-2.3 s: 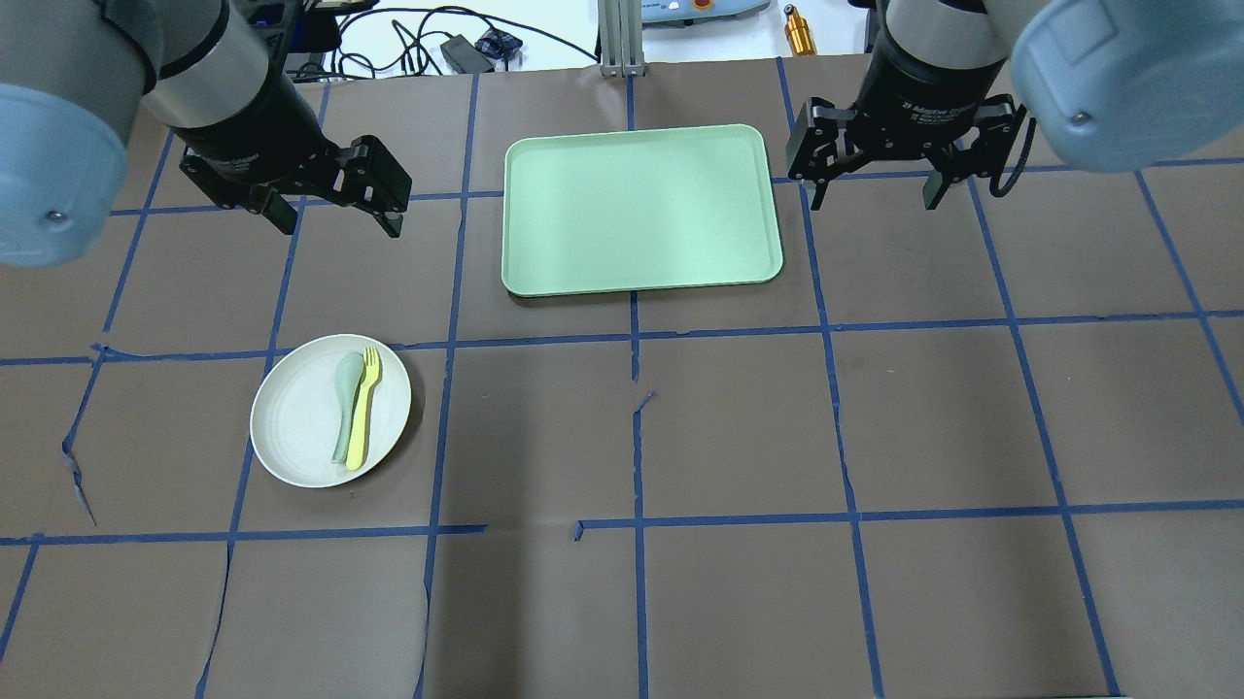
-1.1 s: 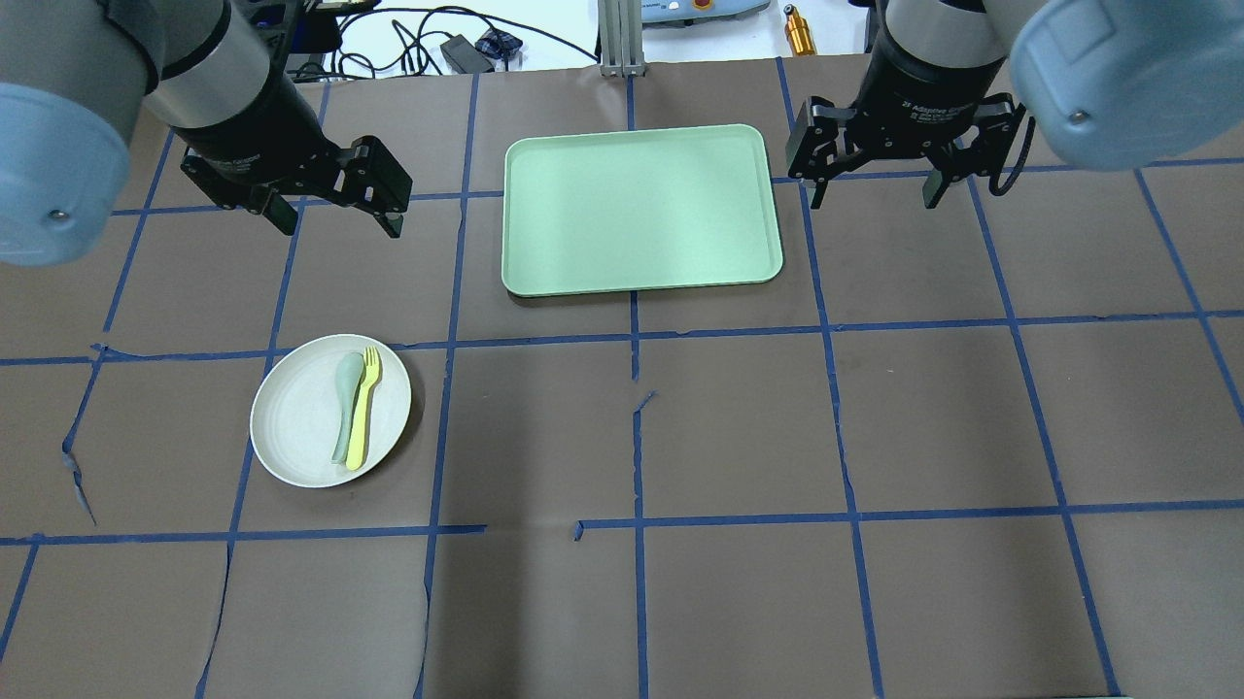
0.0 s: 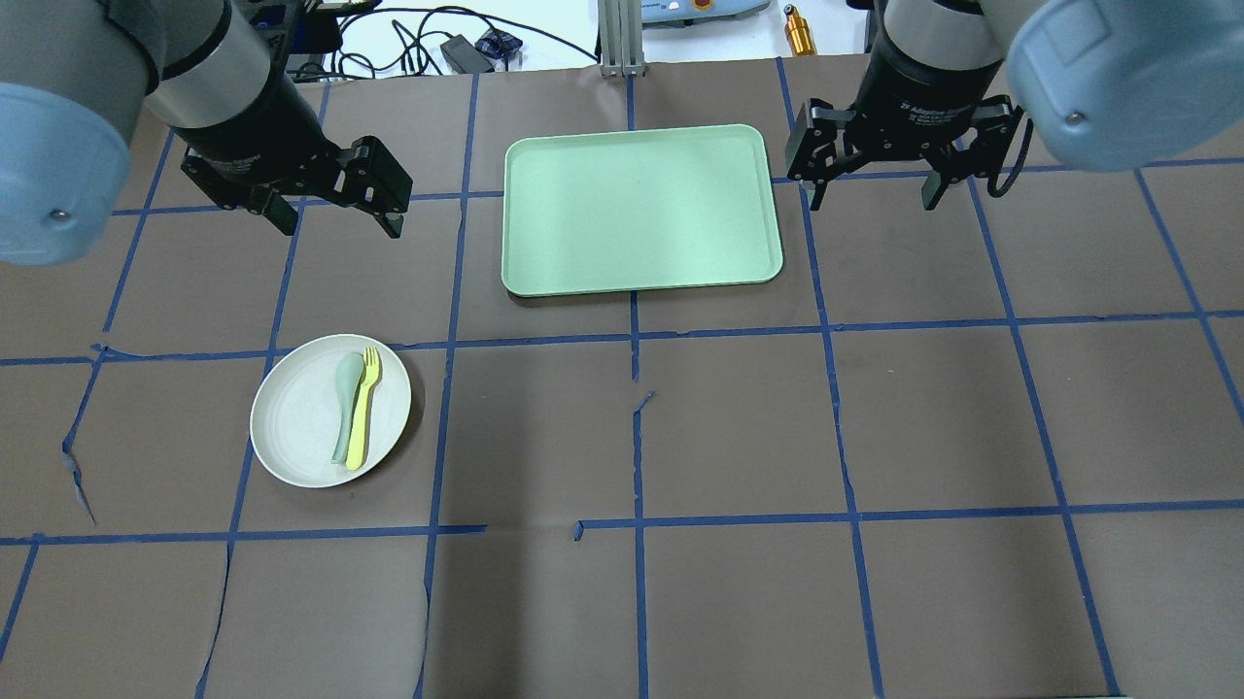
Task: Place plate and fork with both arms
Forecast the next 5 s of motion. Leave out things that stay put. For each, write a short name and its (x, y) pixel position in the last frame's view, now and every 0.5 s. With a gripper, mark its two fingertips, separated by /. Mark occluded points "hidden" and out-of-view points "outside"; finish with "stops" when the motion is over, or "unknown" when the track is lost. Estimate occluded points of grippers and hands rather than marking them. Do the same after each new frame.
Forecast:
white plate: (330, 410) (330, 410) (330, 410) (330, 410) (330, 410) (324, 410) (352, 360) (464, 275) (585, 201) (626, 193) (635, 195)
yellow fork: (362, 408) (362, 408) (362, 408) (362, 408) (362, 408) (354, 409) (382, 362) (491, 277) (607, 203) (648, 195) (655, 200)
pale green spoon: (346, 404) (346, 404) (346, 404) (346, 404) (346, 404) (337, 405) (363, 359) (470, 278) (589, 208) (629, 201) (636, 204)
robot's left gripper: (299, 227)/(396, 228) (300, 228)/(396, 229) (282, 288)/(368, 285) (212, 365)/(280, 366) (220, 411)/(274, 410) (253, 415)/(265, 414) (278, 373)/(281, 372) (376, 280)/(379, 280) (515, 202)/(518, 201) (565, 202)/(567, 201) (553, 188)/(573, 183)

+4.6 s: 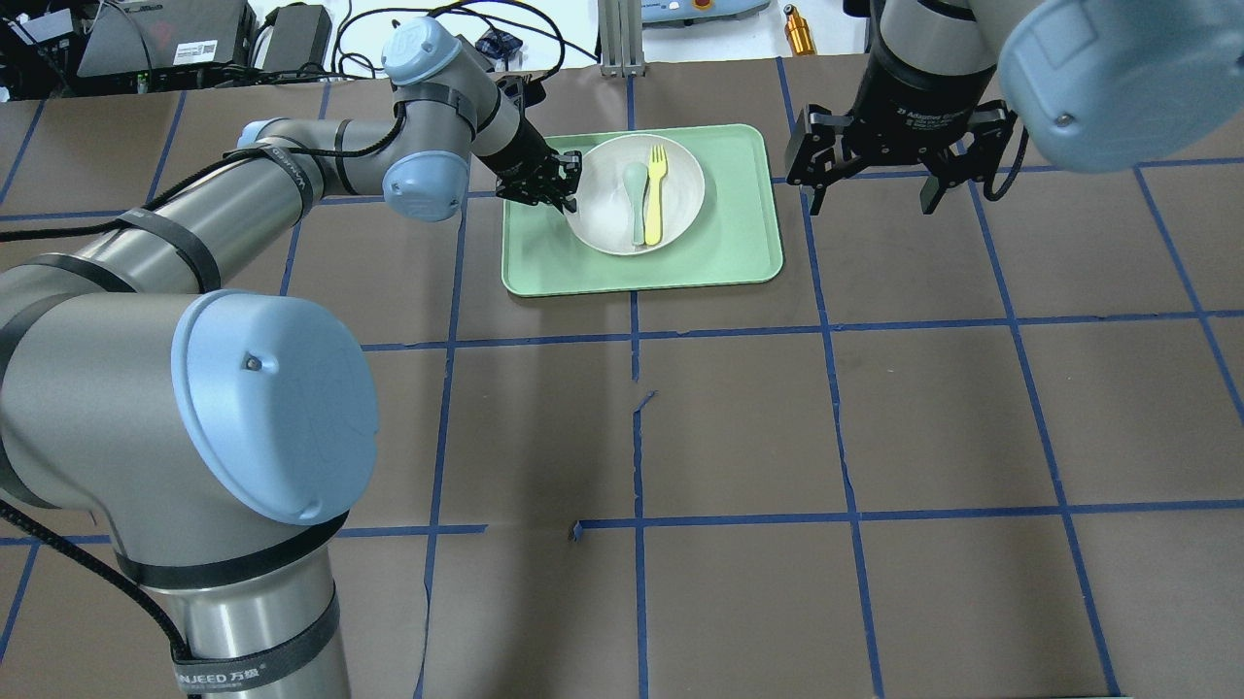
robot's left gripper: (567, 204)/(570, 203) (539, 182)/(574, 173) (438, 189)/(511, 180) (363, 203)/(454, 198) (359, 218)/(452, 213) (361, 224)/(454, 219) (364, 236)/(455, 230) stops
robot's right gripper: (817, 207)/(922, 206) (817, 207)/(922, 206) (817, 207)/(922, 207) (817, 208)/(922, 207) (812, 202)/(914, 200) (728, 158)/(809, 152) (669, 144)/(733, 148) (649, 180)/(690, 185) (645, 207)/(682, 211) (647, 213)/(680, 217) (657, 222)/(674, 224)

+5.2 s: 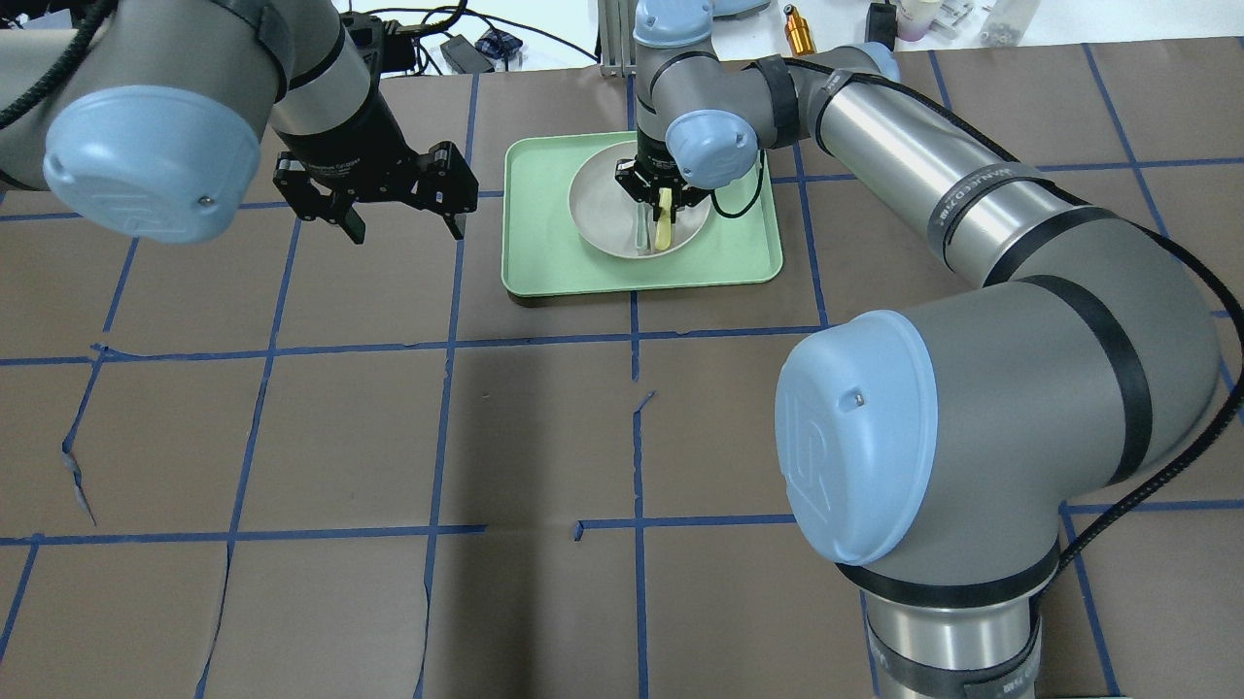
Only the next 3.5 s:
yellow fork: (665, 202) (676, 179) (715, 181) (738, 199) (738, 204) stops
robot's right gripper: (659, 221)/(672, 223) (664, 196)/(677, 197) (711, 196)/(724, 195) (731, 221)/(747, 219) (721, 219)/(766, 214) (755, 217)/(831, 208) (817, 220)/(915, 212) (808, 222)/(911, 218)

